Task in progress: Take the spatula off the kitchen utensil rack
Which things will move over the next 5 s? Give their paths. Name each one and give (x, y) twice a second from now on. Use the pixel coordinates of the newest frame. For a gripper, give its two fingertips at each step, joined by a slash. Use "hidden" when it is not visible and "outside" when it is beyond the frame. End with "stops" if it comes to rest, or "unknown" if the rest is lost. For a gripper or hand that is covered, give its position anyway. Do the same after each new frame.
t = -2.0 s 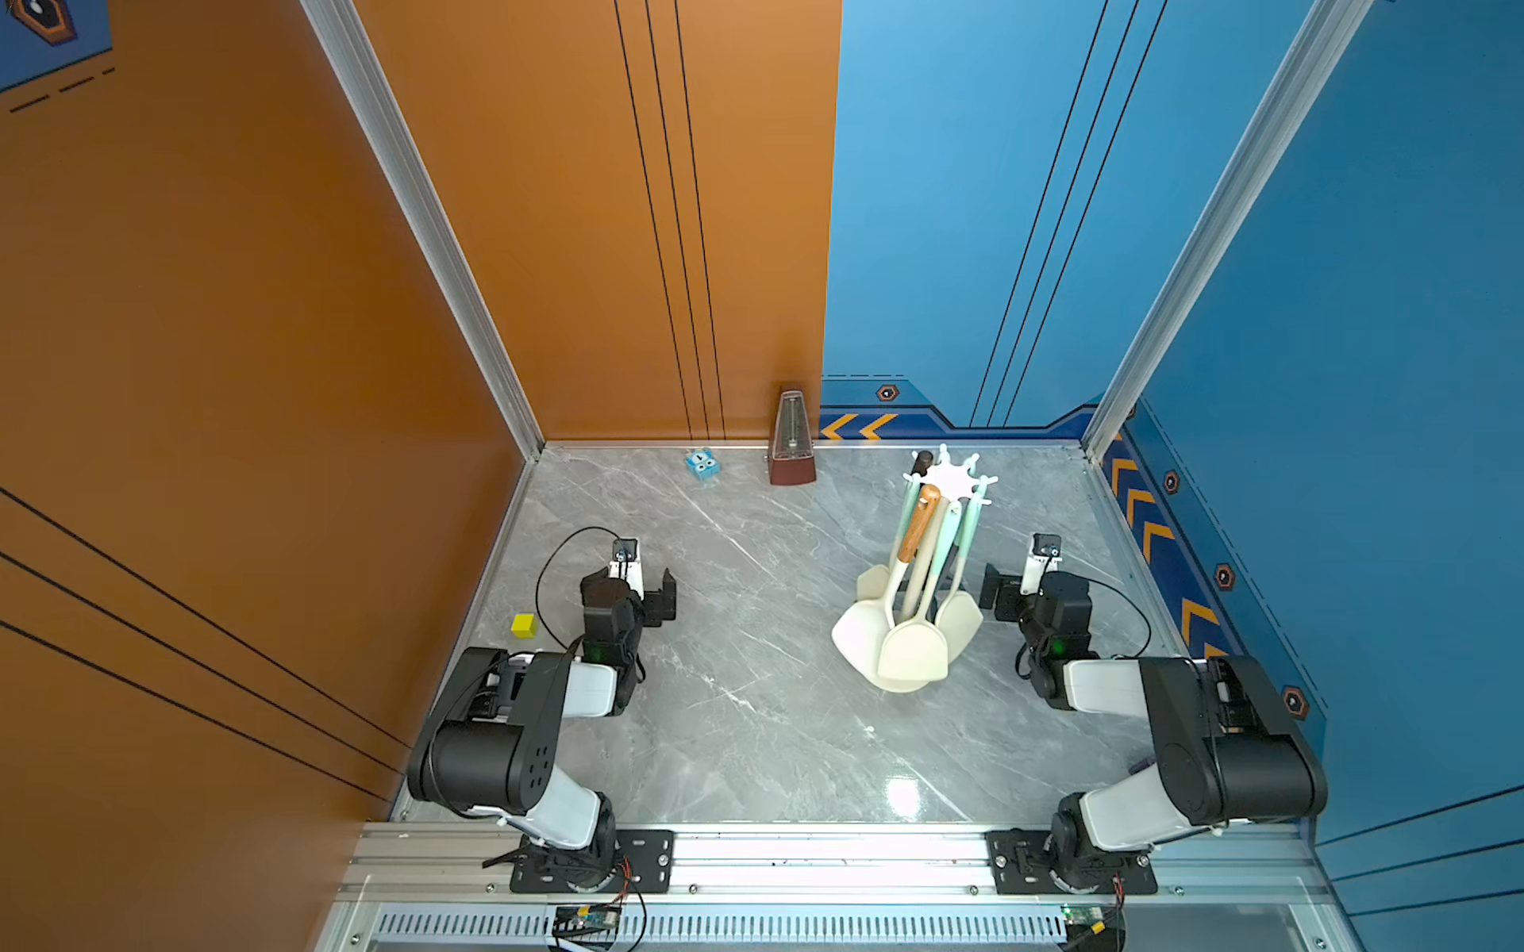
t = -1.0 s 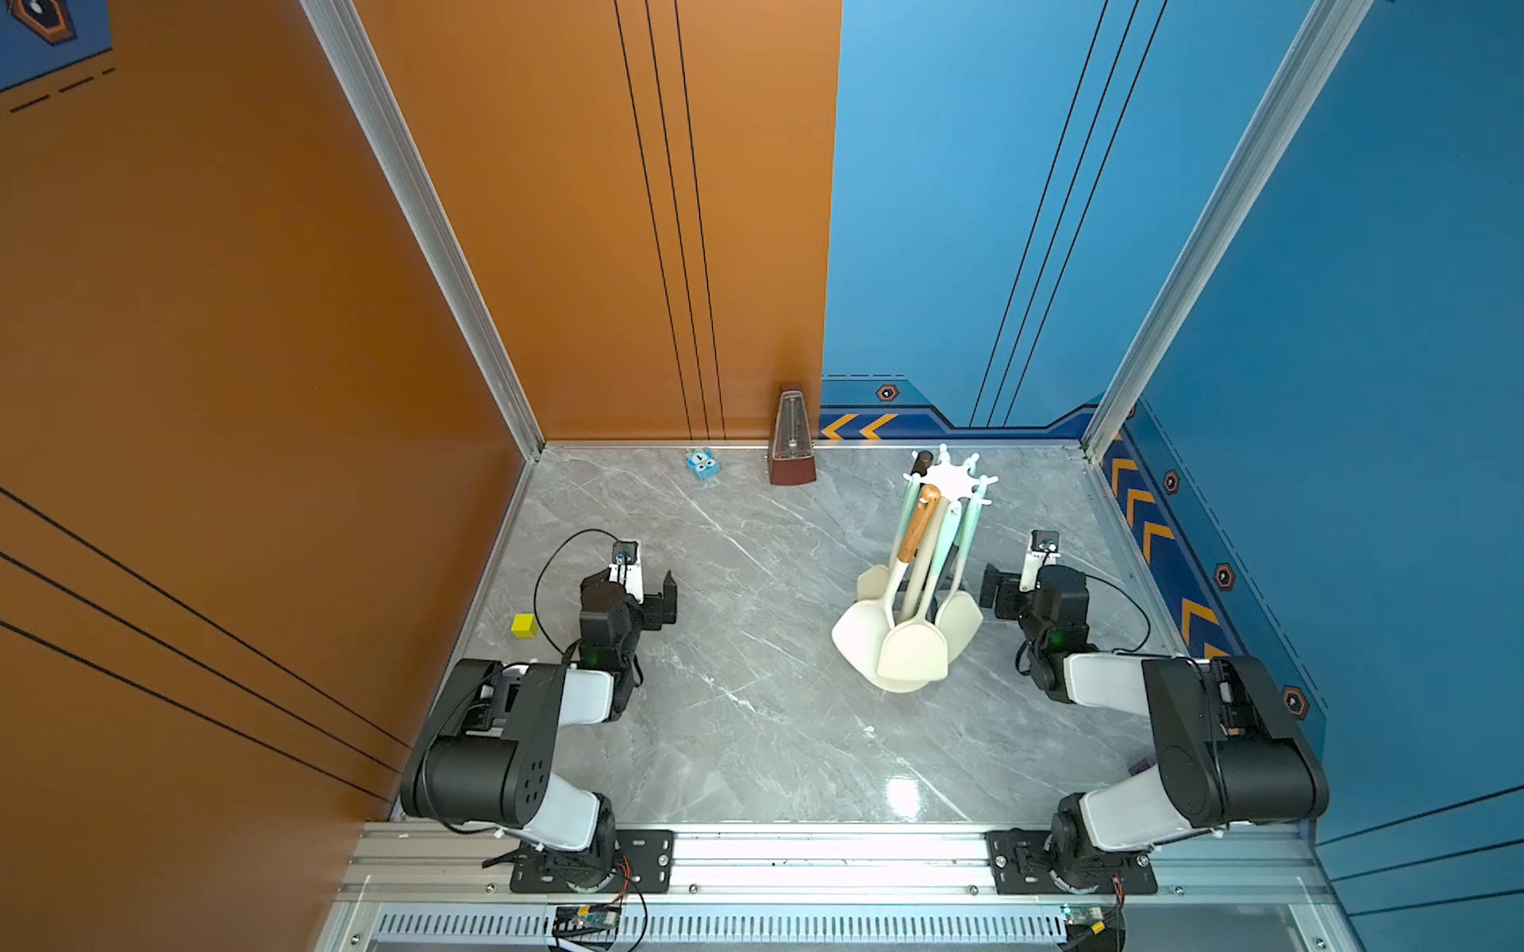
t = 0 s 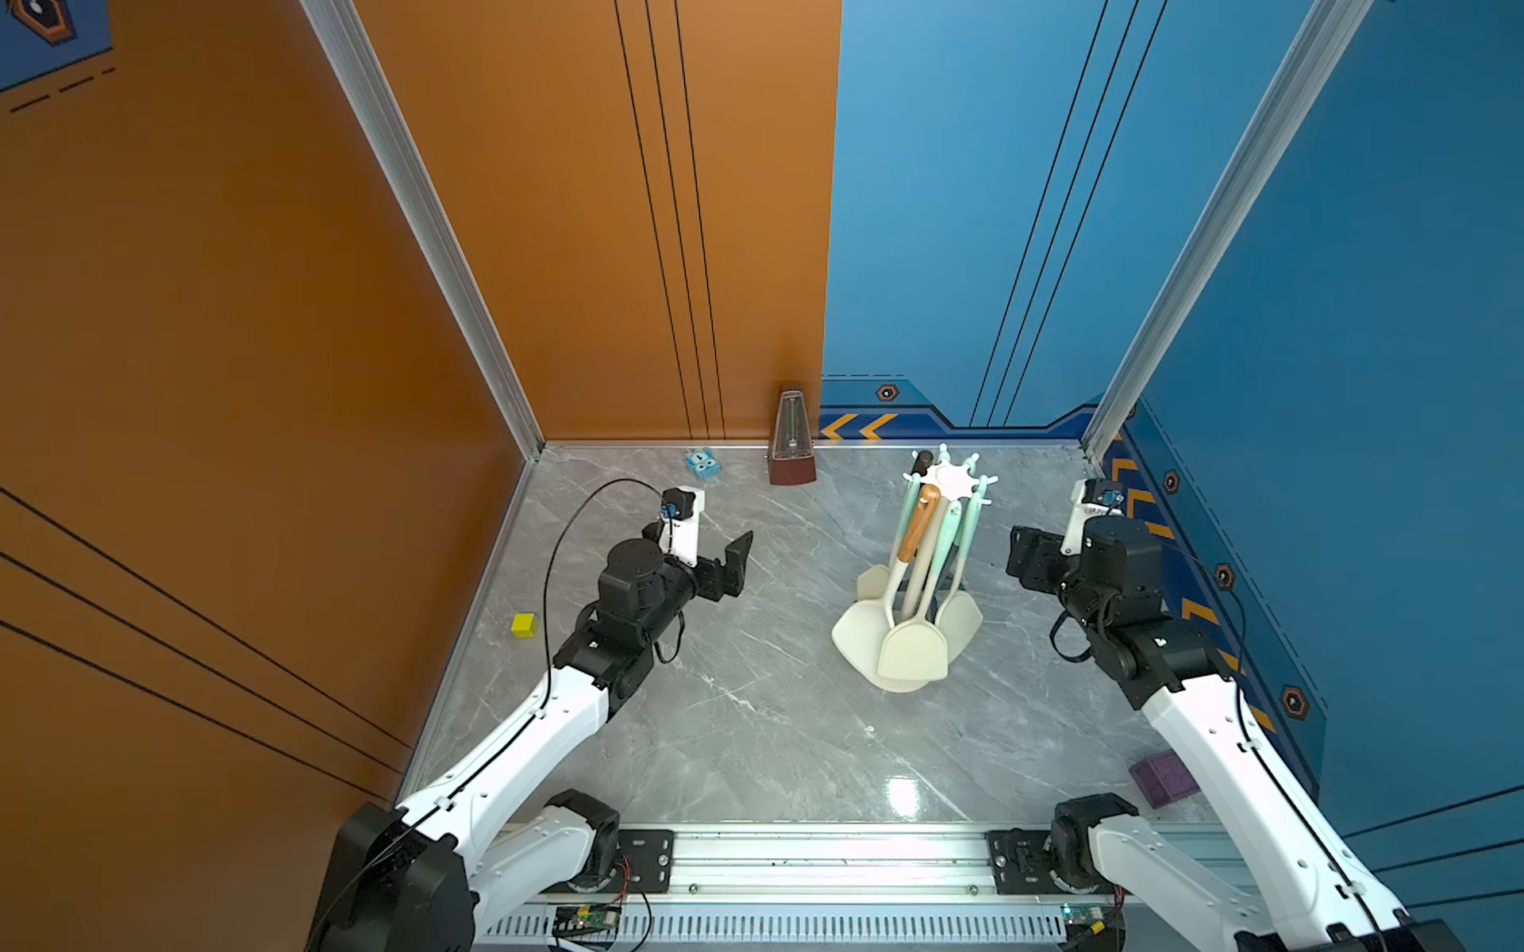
robot's left gripper: (695, 519)/(750, 535) (773, 523)/(819, 554) (831, 527)/(870, 562) (853, 518)/(891, 554) (861, 521)/(896, 554) (867, 521)/(901, 553) (876, 527)/(909, 559) (898, 524)/(925, 552) (920, 543)/(940, 568) (922, 544)/(932, 555) (920, 544)/(930, 554)
robot's right gripper: (1014, 531)/(1067, 542) (1016, 538)/(1061, 542) (973, 552)/(1016, 544) (965, 559)/(1006, 547) (965, 566)/(1000, 554) (953, 554)/(978, 543) (952, 553)/(964, 547) stops

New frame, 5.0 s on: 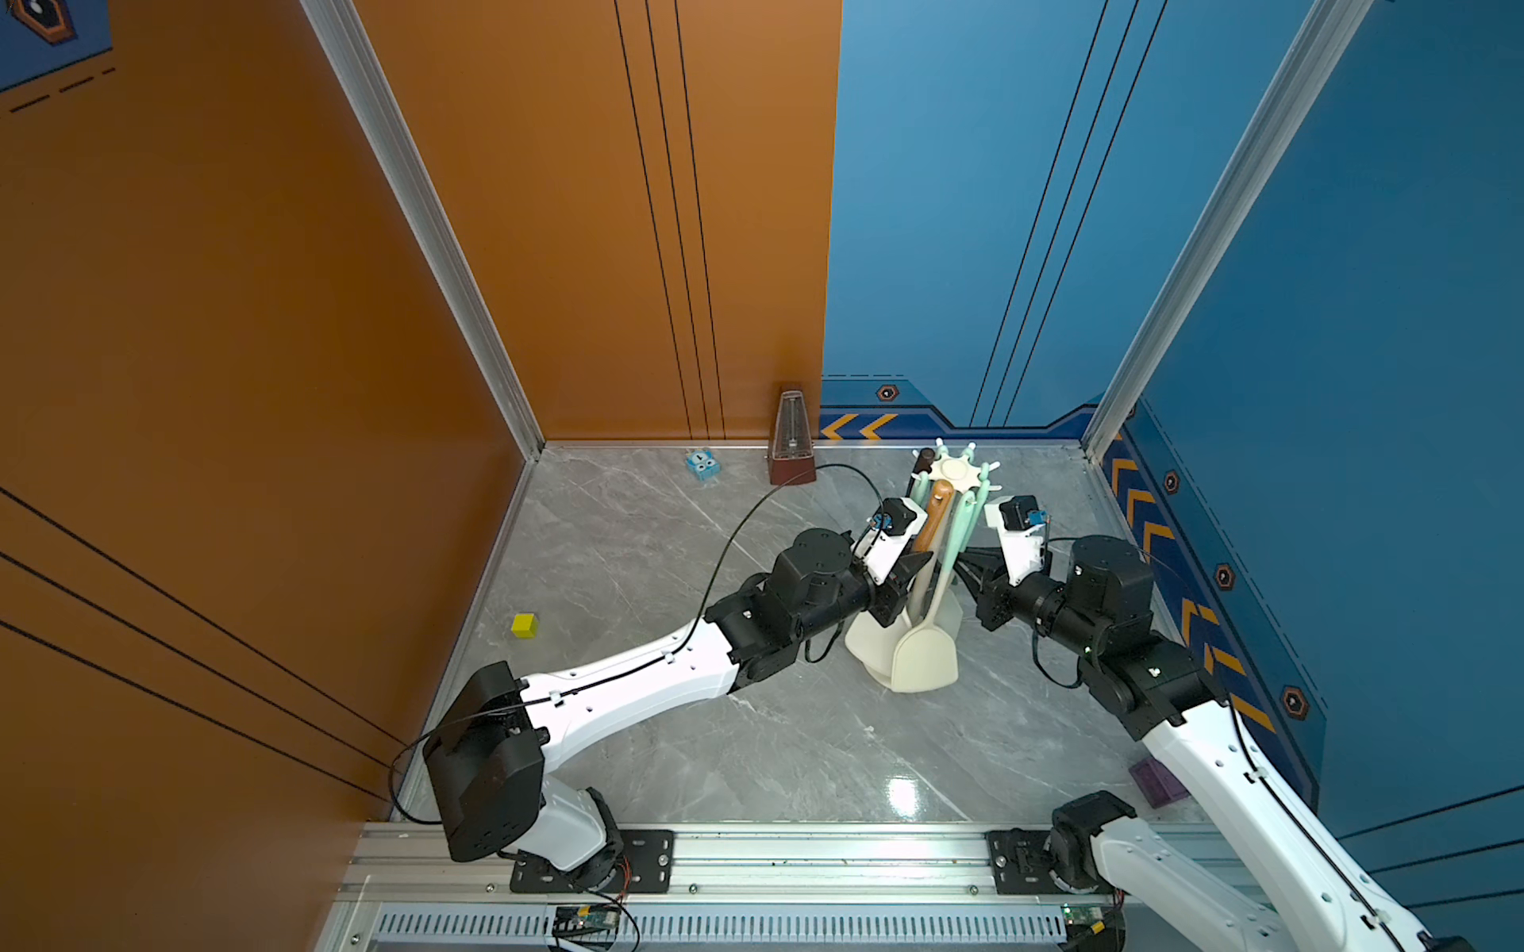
cream spatula with wooden handle: (898, 590) (893, 614) (876, 624) (812, 608) (750, 605) (702, 578) (655, 552) (630, 523) (611, 507) (594, 500) (614, 502)
robot's left gripper: (920, 544)/(930, 554) (916, 563)/(927, 574) (898, 570)/(908, 580) (825, 549)/(836, 558) (759, 544)/(770, 550) (698, 517)/(710, 520) (644, 486)/(655, 485) (615, 459)/(625, 457) (604, 445)/(614, 444) (594, 438)/(604, 439) (622, 444)/(631, 445)

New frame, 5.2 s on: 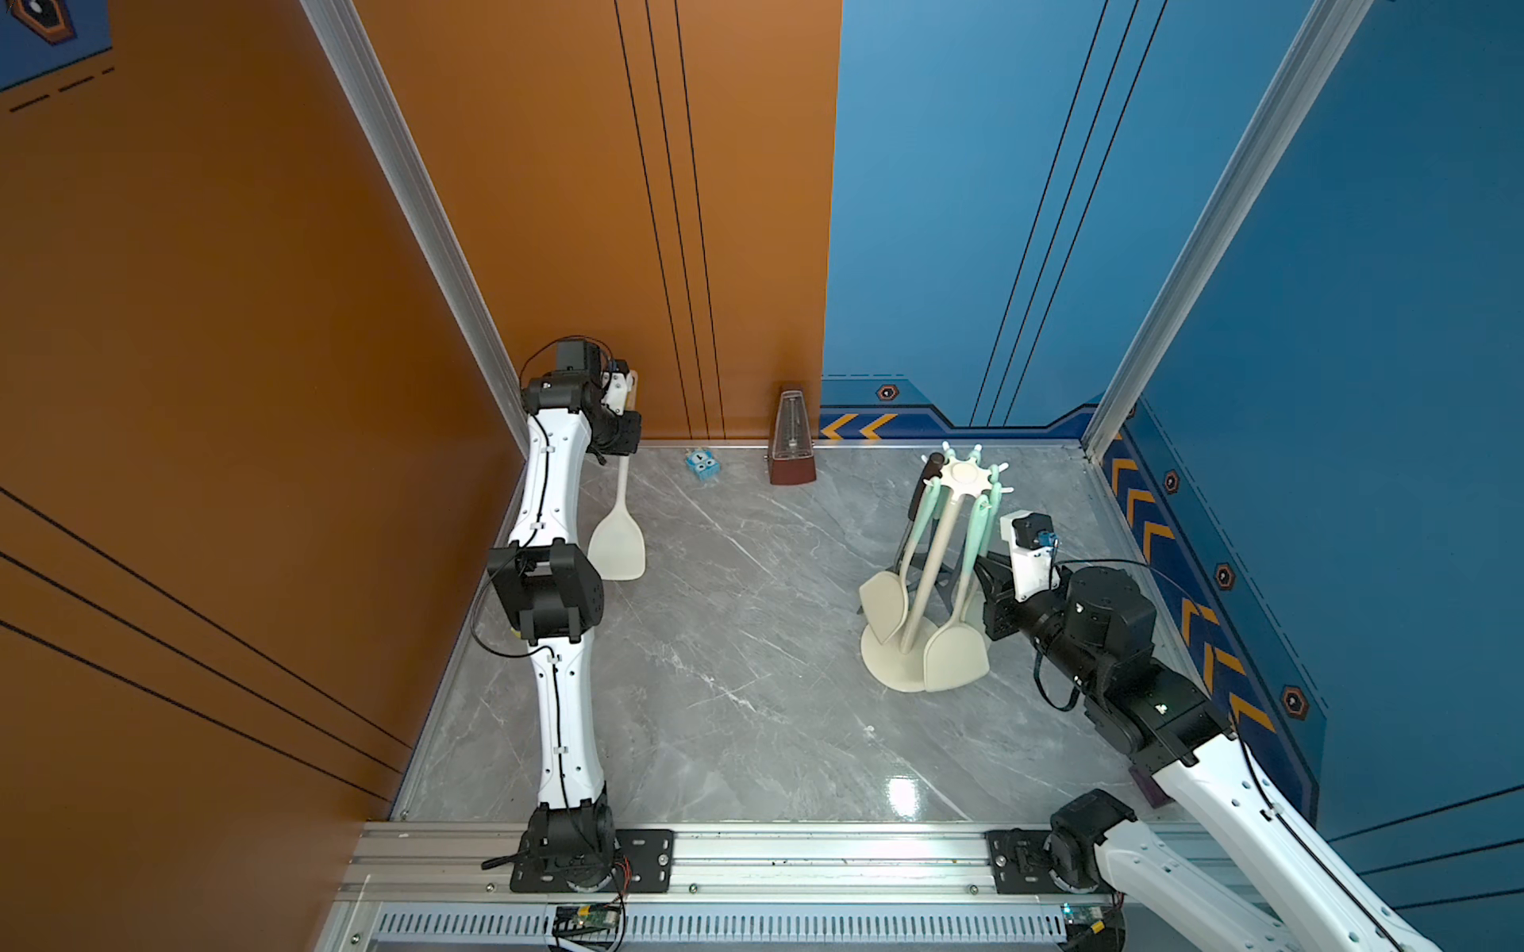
cream spatula with wooden handle: (621, 502) (639, 538) (641, 551) (638, 559) (637, 563) stops
robot's left gripper: (624, 443)/(634, 444) (637, 485)/(646, 484) (632, 498)/(640, 496) (636, 510)/(645, 508) (640, 524)/(649, 523) (637, 530)/(646, 529) (631, 530)/(650, 529) (629, 501)/(653, 501) (673, 466)/(698, 470) (716, 446)/(743, 453) (758, 466)/(787, 478)

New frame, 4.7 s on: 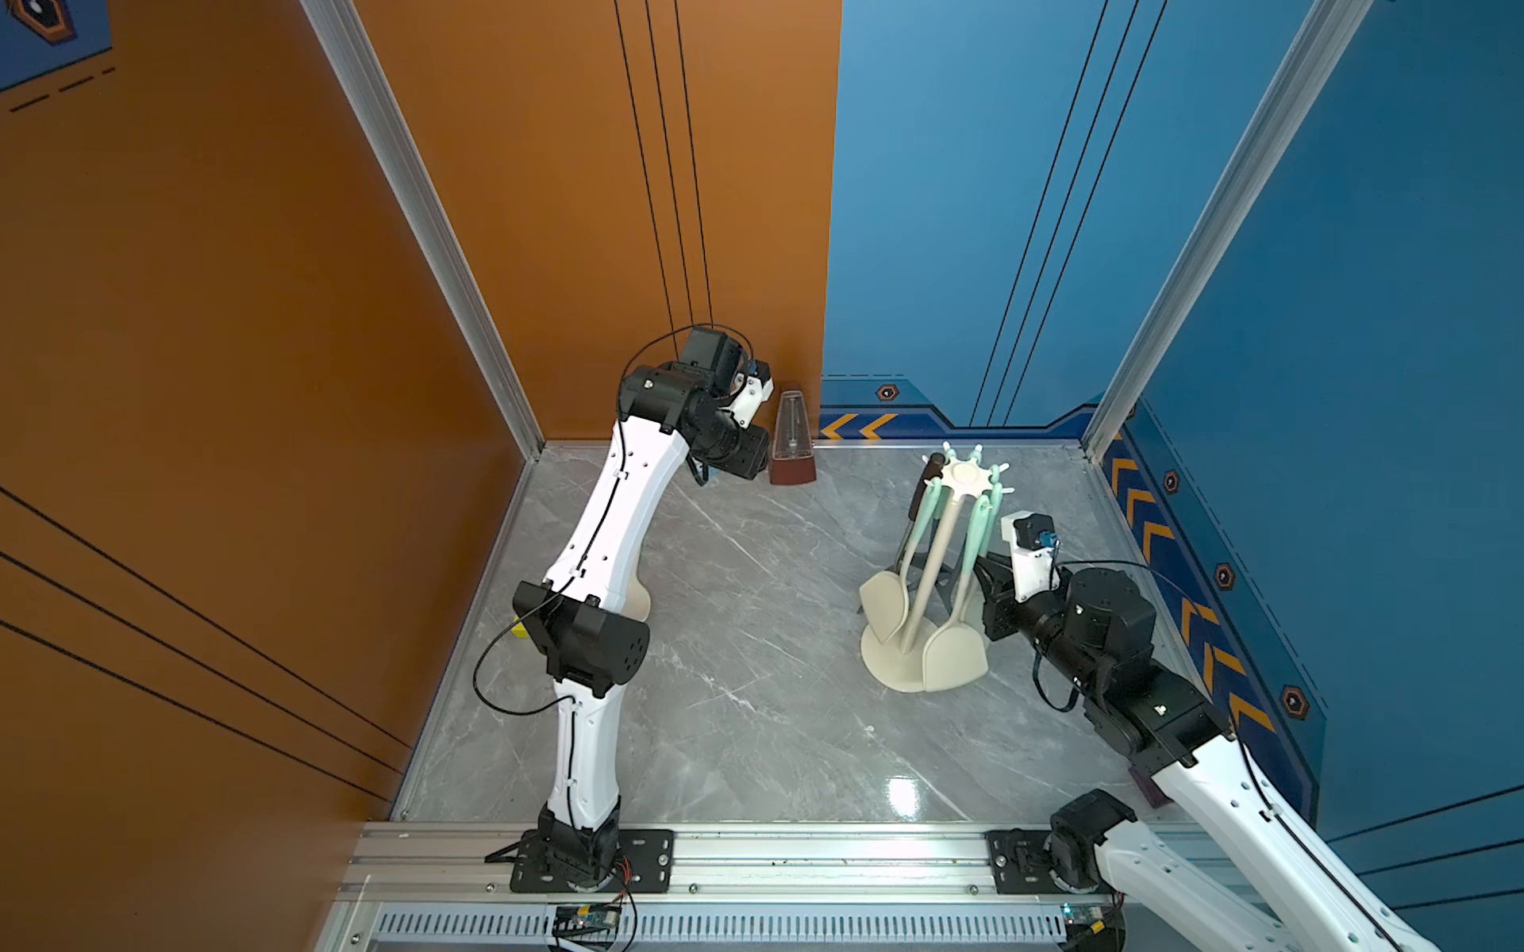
robot's left gripper: (738, 455)/(765, 465) (768, 470)/(798, 485) (770, 515)/(801, 534) (804, 534)/(835, 564) (828, 531)/(858, 563) (857, 526)/(883, 556) (873, 527)/(898, 555) (890, 524)/(911, 549) (900, 522)/(921, 544) (916, 524)/(932, 542) (924, 533)/(931, 541)

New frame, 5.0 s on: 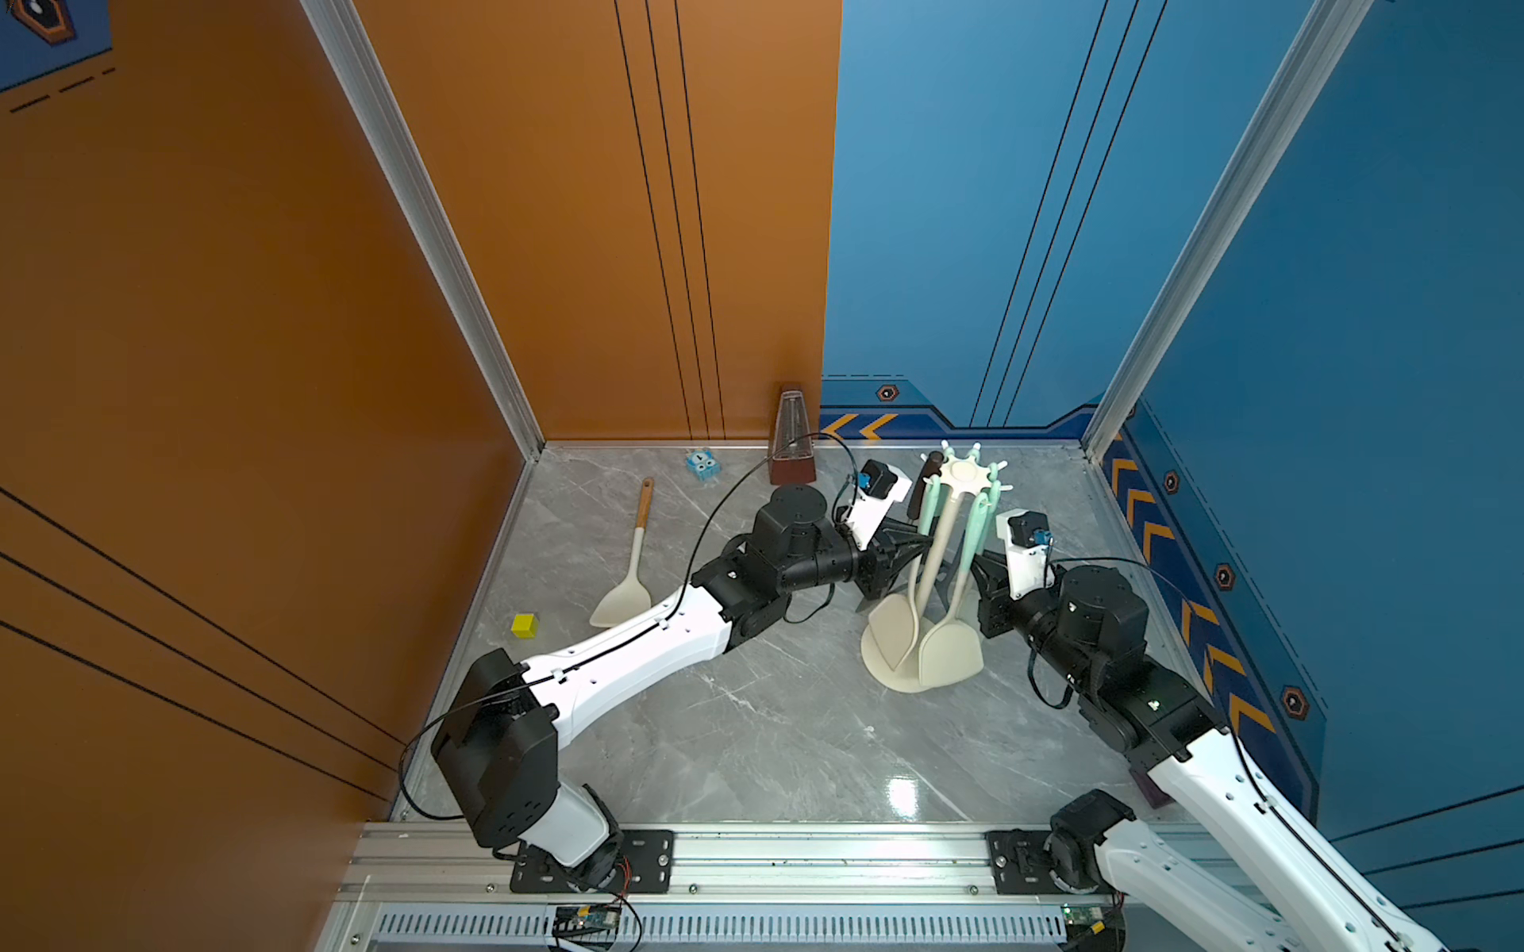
cream spatula with mint handle: (907, 590) (917, 597) (903, 590) (885, 586) (870, 578) (844, 577) (801, 568) (757, 559) (734, 547) (720, 537) (710, 547)
robot's left gripper: (924, 533)/(931, 541) (929, 537)/(935, 543) (920, 529)/(926, 536) (902, 524)/(909, 531) (885, 519)/(893, 525) (860, 515)/(868, 520) (810, 506)/(819, 510) (764, 497)/(773, 500) (733, 484)/(741, 485) (720, 471)/(727, 472) (709, 484)/(716, 484)

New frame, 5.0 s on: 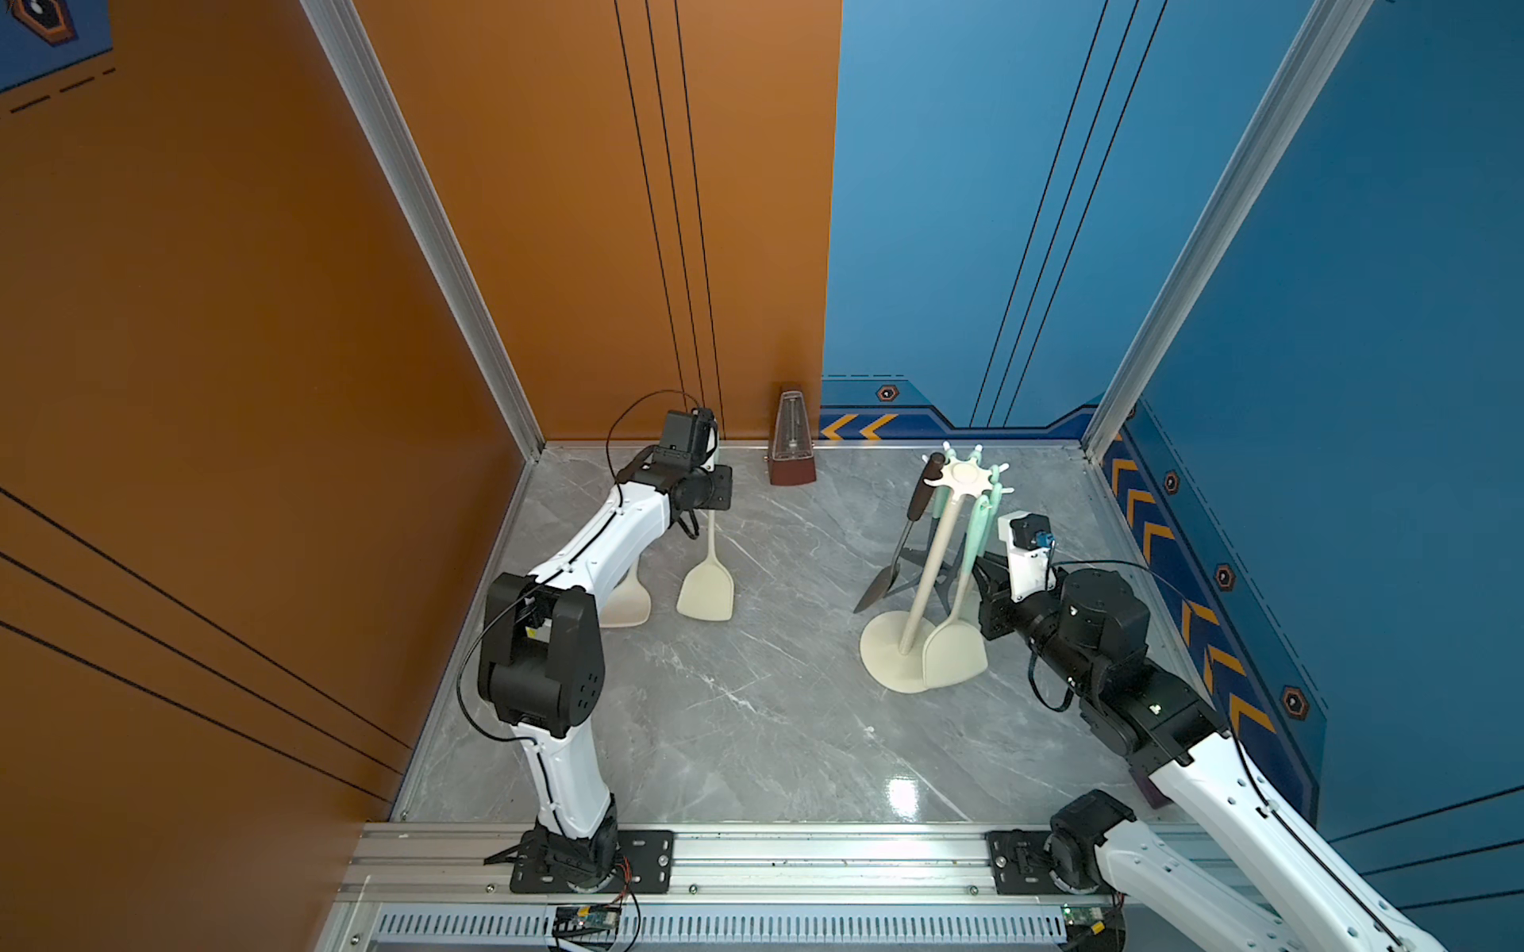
cream spatula with mint handle: (710, 547) (702, 562) (695, 571) (692, 576) (689, 578) (686, 577) stops
robot's left gripper: (709, 484)/(716, 484) (705, 495)/(712, 496) (696, 503)/(703, 503) (697, 511)/(704, 512) (692, 514)/(700, 514) (684, 521)/(691, 520) (687, 521)/(694, 521) (685, 521)/(692, 521) (685, 524)/(692, 523) (679, 525)/(693, 523) (680, 496)/(703, 494)

